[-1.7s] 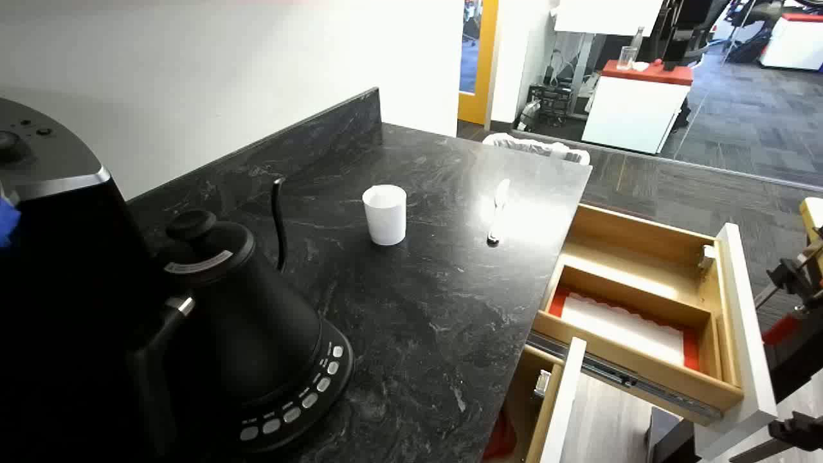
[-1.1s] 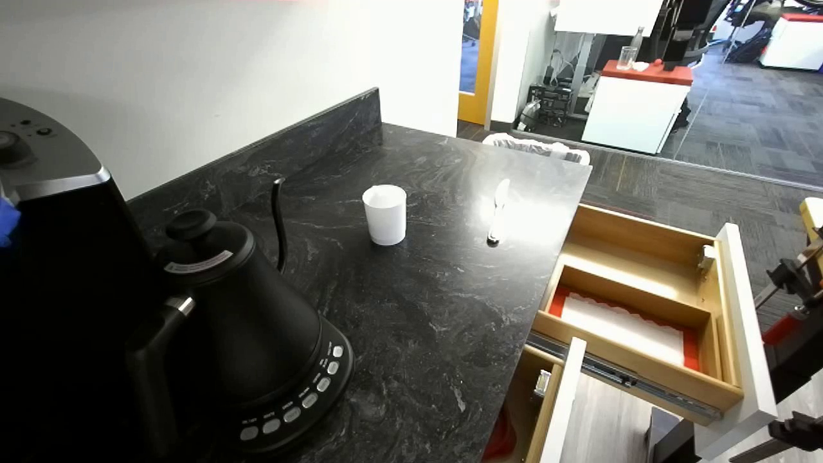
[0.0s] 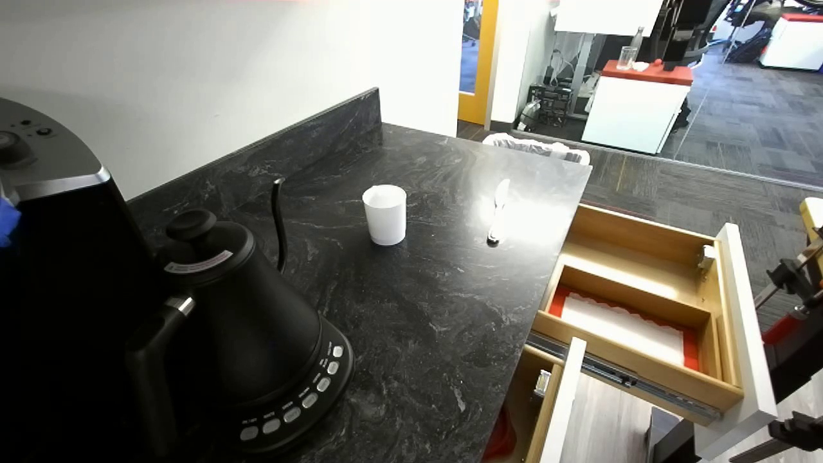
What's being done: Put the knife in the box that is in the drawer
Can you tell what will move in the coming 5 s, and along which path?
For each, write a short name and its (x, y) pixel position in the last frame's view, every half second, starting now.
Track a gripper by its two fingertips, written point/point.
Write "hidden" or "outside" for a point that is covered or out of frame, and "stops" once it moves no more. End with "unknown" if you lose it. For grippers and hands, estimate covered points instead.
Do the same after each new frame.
gripper: (666, 40)/(670, 60) (665, 41)/(670, 61) (654, 40)/(664, 60) (635, 44)/(647, 58) (632, 47)/(646, 58) (628, 48)/(648, 59) (607, 66)/(637, 75) (607, 68)/(636, 77) (578, 89)/(592, 96) (551, 90)/(557, 97) (548, 86)/(557, 94)

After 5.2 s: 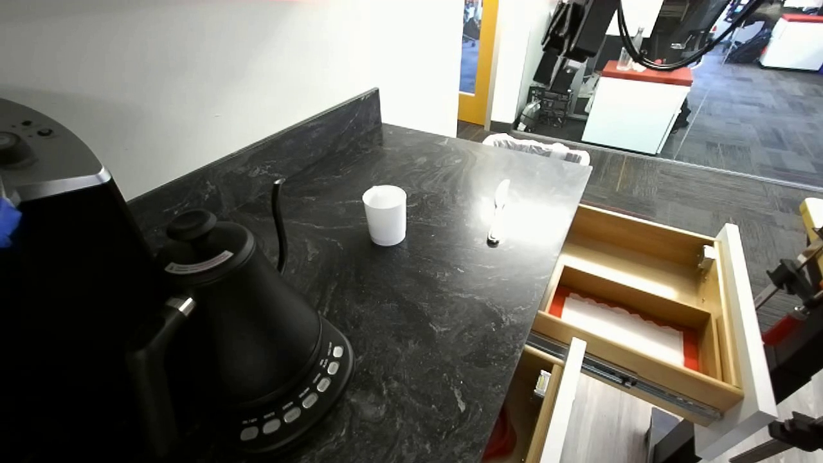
gripper: (539, 82)/(556, 92) (546, 131)/(578, 146) (550, 164)/(582, 181) (545, 168)/(576, 185) (546, 178)/(576, 195) (542, 191)/(580, 211) (539, 183)/(587, 200) (529, 174)/(582, 186) (496, 164)/(546, 172) (467, 184)/(515, 190) (462, 201)/(510, 207)

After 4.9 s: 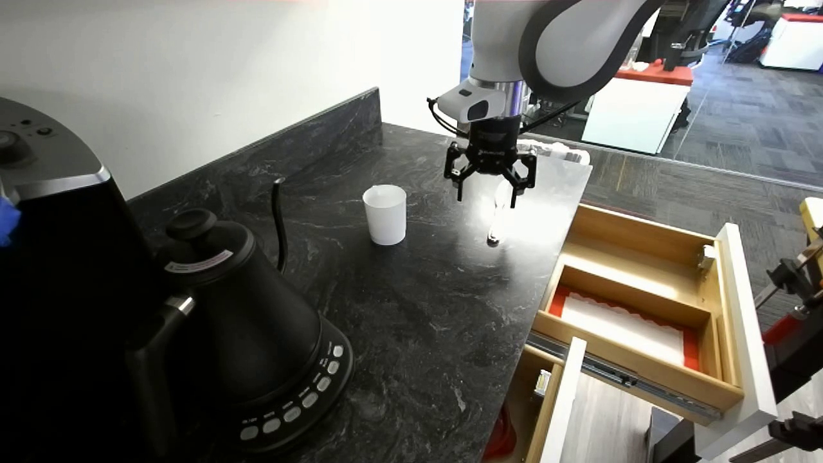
silver table knife: (498, 212) (498, 212) (498, 212) (498, 212) (498, 212) (507, 213) (518, 215) (522, 207) (523, 178) (543, 171) (570, 172)
gripper: (462, 199)/(509, 205) (462, 210)/(508, 217) (463, 211)/(507, 221) (468, 214)/(512, 227) (478, 216)/(522, 229) (494, 223)/(525, 231) (511, 230)/(521, 232) (514, 228)/(523, 230) (511, 196)/(521, 199) (527, 197)/(538, 199) (565, 199)/(576, 199)

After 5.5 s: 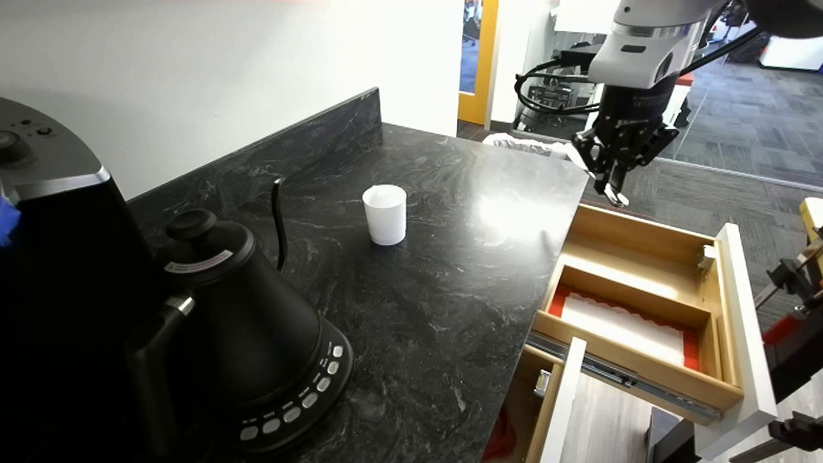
silver table knife: (595, 174) (597, 180) (598, 187) (598, 204) (622, 240) (658, 262) (690, 272) (715, 295) (715, 299) (691, 278) (677, 264)
gripper: (599, 191)/(611, 189) (621, 199)/(631, 194) (625, 201)/(630, 193) (631, 219)/(635, 210) (658, 253)/(660, 242) (696, 278)/(699, 268) (730, 285)/(734, 275) (761, 304)/(761, 292) (768, 317)/(767, 305) (728, 289)/(731, 279) (715, 277)/(718, 268)

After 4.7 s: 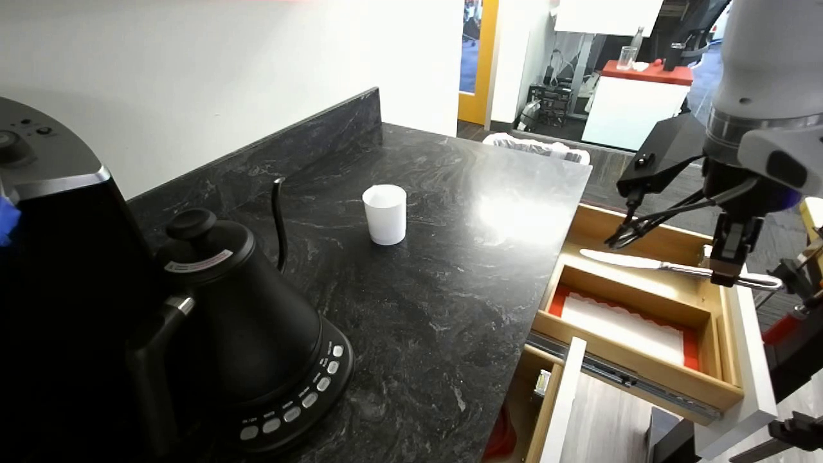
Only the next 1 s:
silver table knife: (680, 269) (671, 267) (613, 338)
gripper: (719, 282)/(723, 273) (713, 276)/(717, 267) (705, 276)/(715, 247)

